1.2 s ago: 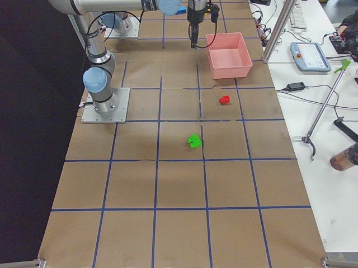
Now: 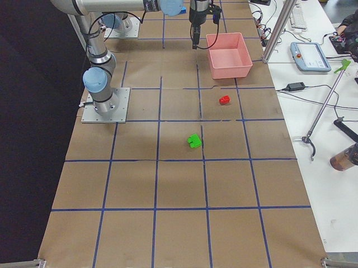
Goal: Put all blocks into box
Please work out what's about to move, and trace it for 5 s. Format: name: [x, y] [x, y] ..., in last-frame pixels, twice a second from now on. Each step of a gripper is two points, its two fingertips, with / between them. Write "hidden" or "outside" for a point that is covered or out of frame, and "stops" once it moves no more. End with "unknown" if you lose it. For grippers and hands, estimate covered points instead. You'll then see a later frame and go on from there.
robot's left gripper: outside outside outside outside outside outside/[189, 3] [184, 4]/[188, 10] [182, 7]/[186, 13] [180, 8]/[184, 13] stops
robot's right gripper: [195, 37]/[194, 48] [197, 45]/[197, 58] [195, 67]/[200, 82] [192, 97]/[201, 112] [192, 119]/[199, 135] [186, 128]/[192, 143] [185, 133]/[191, 148] [187, 135]/[193, 149] [189, 134]/[195, 148] stops

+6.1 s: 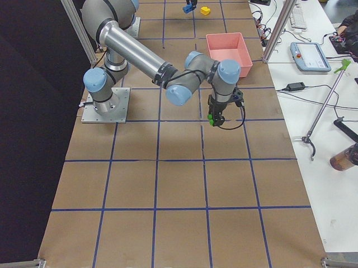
green block: [214, 118] [216, 105] [217, 92] [217, 90] [217, 90] [221, 81] [228, 62] [229, 56] [228, 54] [220, 61] hidden
blue block: [189, 8] [203, 13] [216, 19] [219, 33] [220, 47] [221, 55] [221, 55] [221, 55] [221, 55] [221, 55] hidden
robot's left gripper: [189, 7]/[194, 10] [202, 13]/[209, 14] [215, 23]/[223, 24] [222, 37]/[230, 37] [222, 35]/[233, 37] [216, 15]/[223, 20] [207, 4]/[209, 11] [208, 1]/[206, 9] [208, 1]/[206, 8] [208, 3]/[204, 9] [207, 5]/[203, 10]
robot's right gripper: [211, 113]/[215, 124] [215, 90]/[215, 101] [214, 85]/[214, 96] [214, 85]/[214, 96] [214, 85]/[214, 96] [218, 78]/[218, 88] [227, 57]/[226, 65] [229, 47]/[227, 55] [227, 48]/[226, 56] [228, 43]/[226, 53] [230, 44]/[228, 55]

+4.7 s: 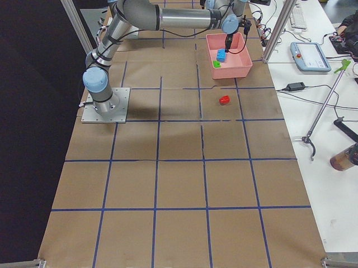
red block: [224, 100] [224, 100] [224, 100] [224, 100] [224, 100] [224, 100] [224, 100] [224, 100] [224, 100] [226, 98] [230, 92]
yellow block: hidden hidden hidden [205, 11] [207, 10] [208, 9] [216, 13] [225, 20] [235, 27] hidden hidden
robot's left gripper: [207, 4]/[203, 9] [206, 6]/[202, 11] [206, 6]/[202, 11] [208, 6]/[204, 11] [208, 9]/[204, 13] [209, 8]/[206, 11] [217, 9]/[216, 12] [229, 14]/[231, 17] [235, 33]/[239, 35] [229, 40]/[235, 43] [230, 26]/[234, 30]
robot's right gripper: [228, 42]/[226, 52] [231, 50]/[230, 61] [230, 66]/[233, 79] [223, 80]/[228, 92] [218, 91]/[223, 102] [218, 96]/[224, 106] [220, 95]/[226, 105] [222, 95]/[226, 104] [222, 97]/[225, 104] [222, 98]/[225, 102] [229, 93]/[231, 97]

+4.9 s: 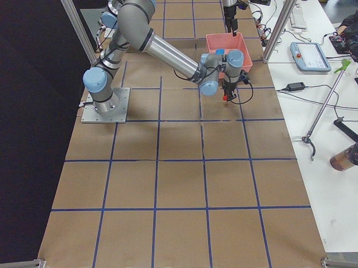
red block: [228, 97] [238, 78] [239, 63] [235, 51] [232, 50] [230, 50] [229, 53] [229, 59] [229, 66] stops
robot's left gripper: [230, 31]/[235, 34] [221, 11]/[223, 17] outside/[199, 6] outside/[189, 2] outside/[190, 0] stops
robot's right gripper: [226, 96]/[229, 100] [239, 80]/[241, 84] [240, 56]/[240, 61] [234, 47]/[233, 51] [231, 48]/[229, 54] [231, 44]/[228, 54] [225, 51]/[225, 61] [229, 54]/[233, 63] [230, 53]/[232, 62] [227, 51]/[228, 61] [216, 43]/[218, 54]

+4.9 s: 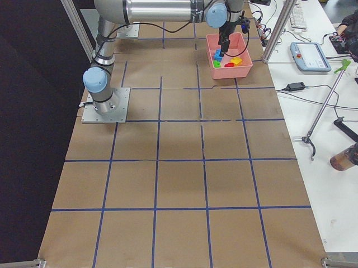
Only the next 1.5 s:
robot's right gripper: [220, 46]/[221, 57] [199, 35]/[200, 47] [193, 39]/[194, 51] [194, 40]/[195, 51]

